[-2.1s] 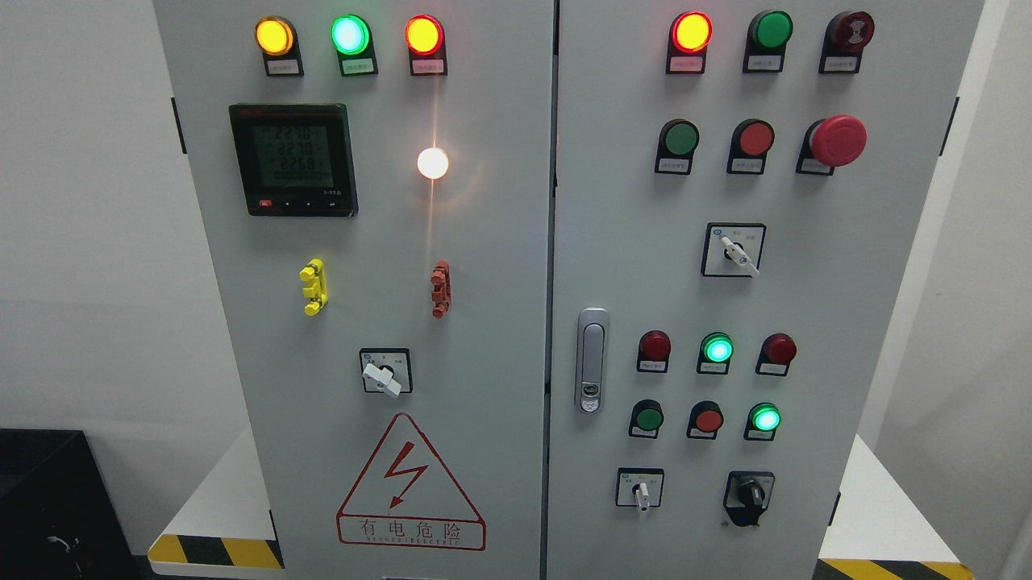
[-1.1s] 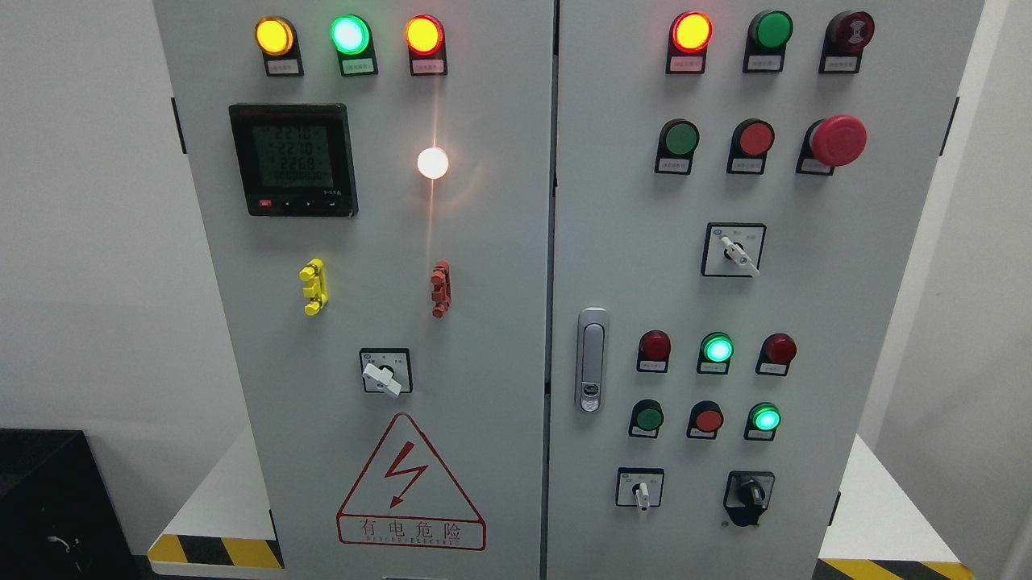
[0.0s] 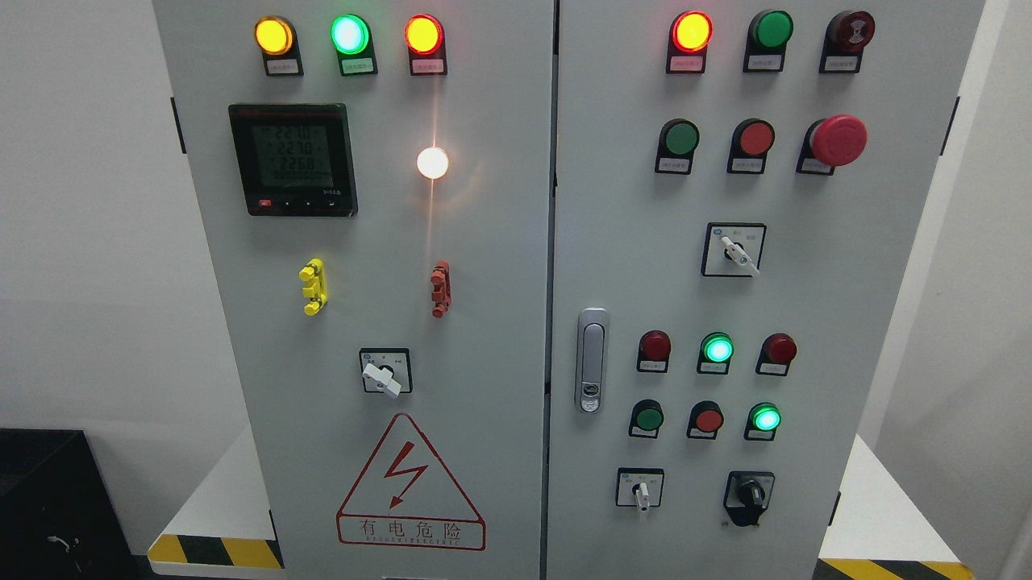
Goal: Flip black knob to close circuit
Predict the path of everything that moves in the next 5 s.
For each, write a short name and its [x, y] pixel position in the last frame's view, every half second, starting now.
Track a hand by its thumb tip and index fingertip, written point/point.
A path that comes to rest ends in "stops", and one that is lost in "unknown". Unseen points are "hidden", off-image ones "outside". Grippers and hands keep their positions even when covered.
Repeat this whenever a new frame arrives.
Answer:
right robot hand: outside outside outside outside outside outside outside outside [714, 545]/[774, 569] [719, 528]/[779, 562] [726, 512]/[787, 552]

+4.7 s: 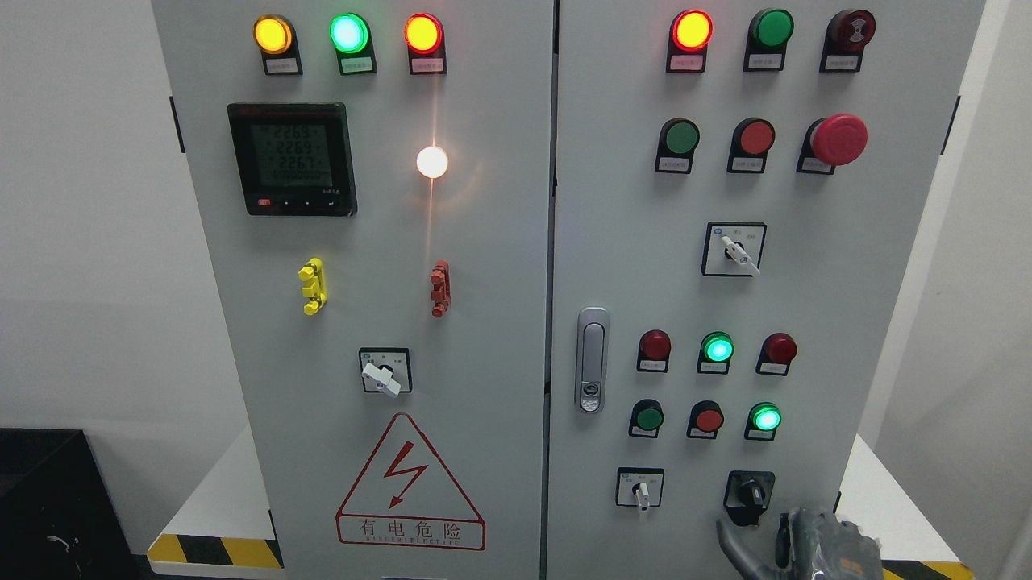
right robot hand: [721, 520]/[782, 559] [729, 506]/[790, 548] [734, 504]/[797, 548] [734, 507]/[798, 549] [737, 511]/[803, 551] [748, 515]/[815, 551] [757, 519]/[823, 552] [761, 519]/[827, 551] [761, 517]/[827, 550] [759, 517]/[825, 548] [749, 518]/[814, 551]

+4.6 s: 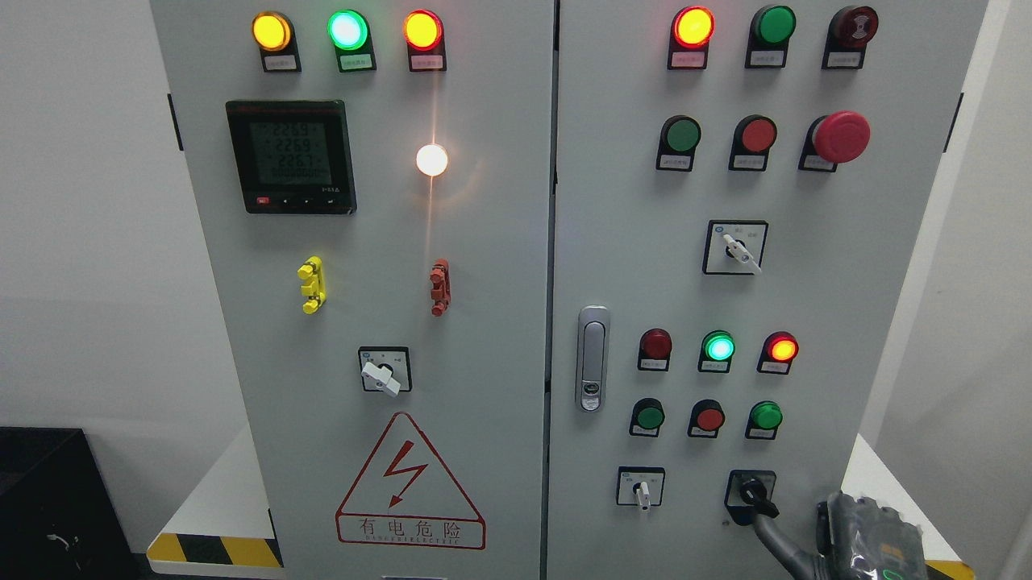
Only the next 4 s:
right robot hand: [758, 517]/[824, 548] [747, 518]/[811, 552] [735, 518]/[799, 556] [726, 523]/[787, 562] [721, 538]/[779, 572] [724, 577]/[768, 577] outside [737, 578]/[759, 557] [747, 578]/[772, 561]

